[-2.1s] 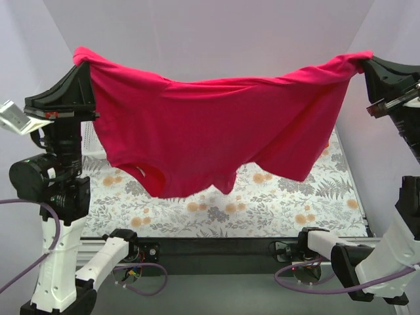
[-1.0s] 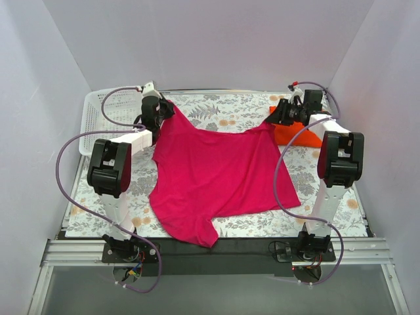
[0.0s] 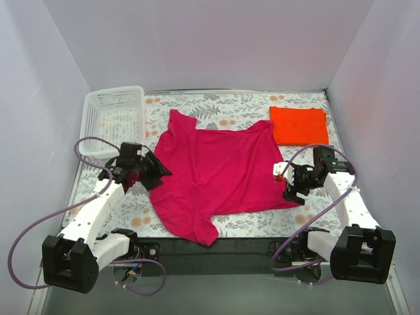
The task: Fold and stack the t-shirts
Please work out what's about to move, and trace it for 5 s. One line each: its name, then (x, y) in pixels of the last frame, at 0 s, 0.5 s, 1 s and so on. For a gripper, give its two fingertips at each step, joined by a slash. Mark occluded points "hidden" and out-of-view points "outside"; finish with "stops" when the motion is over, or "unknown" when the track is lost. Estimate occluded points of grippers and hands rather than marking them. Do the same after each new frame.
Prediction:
magenta t-shirt: (215, 175) (215, 175) (215, 175) (215, 175) (216, 170) (219, 113) (213, 115) (215, 160) (215, 173) (216, 176) (217, 177)
robot's left gripper: (163, 183)/(172, 174) (159, 224)/(171, 214) (165, 220)/(167, 218) (165, 211)/(167, 210) (165, 202)/(167, 200) (160, 83)/(161, 82) (149, 70)/(150, 69) (178, 192)/(179, 191) (180, 205)/(181, 204) (171, 191)/(182, 185) (175, 136)/(189, 132)
robot's right gripper: (285, 199)/(287, 180) (285, 202)/(286, 184) (286, 204)/(287, 188) (293, 208)/(293, 196) (293, 201)/(293, 199) (300, 79)/(300, 78) (315, 83)/(316, 82) (291, 191)/(291, 191) (295, 207)/(295, 206) (289, 190)/(290, 173) (266, 131)/(270, 126)

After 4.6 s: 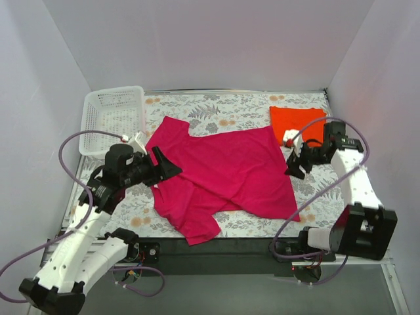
robot's left gripper: (170, 174)/(182, 169) (171, 132)/(185, 128) (165, 139)/(179, 135) (164, 143)/(178, 140) (164, 144)/(177, 141) (164, 137)/(176, 133) (168, 117)/(176, 114) (161, 115)/(170, 114) (161, 115)/(169, 115) (165, 119)/(168, 118) (167, 117)/(169, 117)
robot's right gripper: (284, 172)/(288, 160) (261, 128)/(265, 124) (265, 129)/(271, 123) (264, 131)/(268, 127) (262, 132)/(263, 131) (262, 127)/(263, 127) (260, 130)/(261, 130) (267, 129)/(267, 129) stops

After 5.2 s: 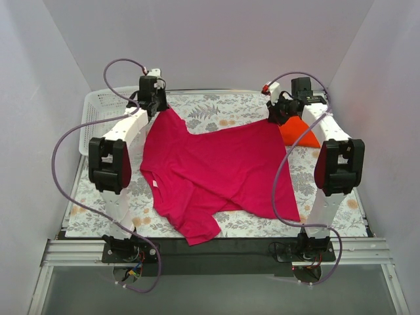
magenta t-shirt: (217, 173) (216, 157) (211, 124) (215, 140) (214, 185) (208, 195) (209, 190) (210, 185) stops
robot's left gripper: (164, 104)/(166, 104) (149, 87)/(151, 87) (84, 49)/(87, 49) outside (150, 86)/(152, 85) (170, 115)/(172, 114) (169, 102)/(171, 102) (168, 109)/(170, 109) (167, 112)/(169, 112) (167, 120)/(169, 121) (166, 123)/(168, 124)
robot's right gripper: (269, 121)/(269, 120) (283, 98)/(283, 97) (343, 57)/(345, 55) outside (301, 118)/(302, 117) (277, 143)/(278, 142) (279, 124)/(280, 124) (278, 126)/(278, 125) (278, 131)/(278, 130) (278, 137)/(278, 136) (278, 131)/(278, 130)

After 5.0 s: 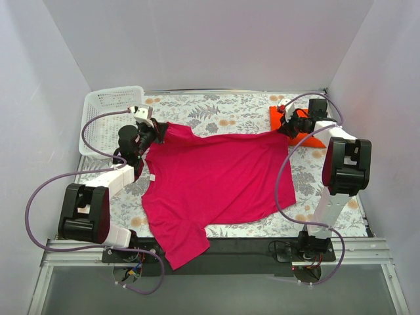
magenta t-shirt: (211, 184) (211, 185) (211, 186) (211, 188) (211, 190) stops
robot's left gripper: (166, 123)/(168, 124) (164, 126)/(166, 127) (163, 130)/(165, 131) (164, 132)/(166, 132) (162, 134)/(164, 135) (163, 138)/(165, 138) (164, 140)/(166, 140) (164, 141)/(167, 141) (166, 143)/(168, 143) (166, 144)/(168, 145) (163, 142)/(165, 143)
robot's right gripper: (278, 131)/(278, 130) (278, 127)/(279, 126) (278, 132)/(278, 131) (279, 136)/(279, 135) (281, 138)/(281, 137) (281, 142)/(281, 142) (281, 147)/(282, 146) (281, 148)/(282, 147) (283, 151)/(283, 150) (287, 163)/(293, 151) (285, 157)/(291, 149)

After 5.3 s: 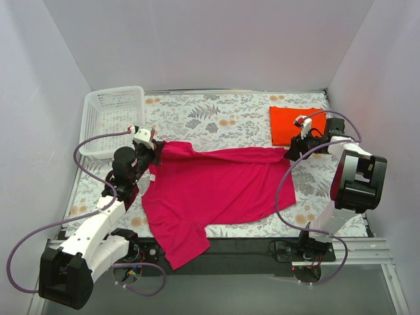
robot's left gripper: (162, 142)/(164, 142) (162, 142)/(164, 142) (163, 142)/(165, 143) (162, 143)/(164, 143) (165, 148)/(167, 149) (166, 155)/(169, 156) (151, 145)/(169, 146) (153, 158)/(169, 152) (157, 152)/(168, 145) (161, 149)/(163, 147) (155, 149)/(157, 148)
robot's right gripper: (284, 156)/(290, 150) (285, 159)/(287, 158) (289, 162)/(289, 162) (289, 169)/(289, 169) (289, 167)/(290, 166) (289, 165)/(290, 164) (290, 162)/(294, 158) (287, 160)/(291, 157) (287, 155)/(292, 153) (288, 155)/(293, 153) (289, 157)/(295, 157)

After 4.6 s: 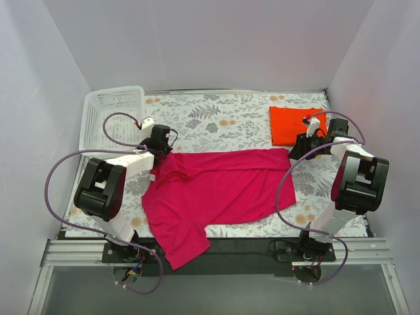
robot's left gripper: (161, 148)/(163, 147) (154, 151)/(156, 150) (150, 153)/(152, 152) (147, 156)/(149, 155) (149, 158)/(151, 157) (148, 165)/(157, 158) (146, 153)/(159, 145) (144, 166)/(154, 156) (141, 178)/(149, 166) (139, 180)/(145, 166) (142, 177)/(149, 165)
robot's right gripper: (288, 156)/(294, 154) (287, 158)/(293, 159) (284, 154)/(287, 154) (290, 155)/(290, 155) (295, 156)/(295, 156) (296, 156)/(299, 157) (283, 152)/(289, 146) (200, 178)/(198, 167) (183, 180)/(181, 172) (181, 178)/(181, 177) (190, 185)/(190, 185)

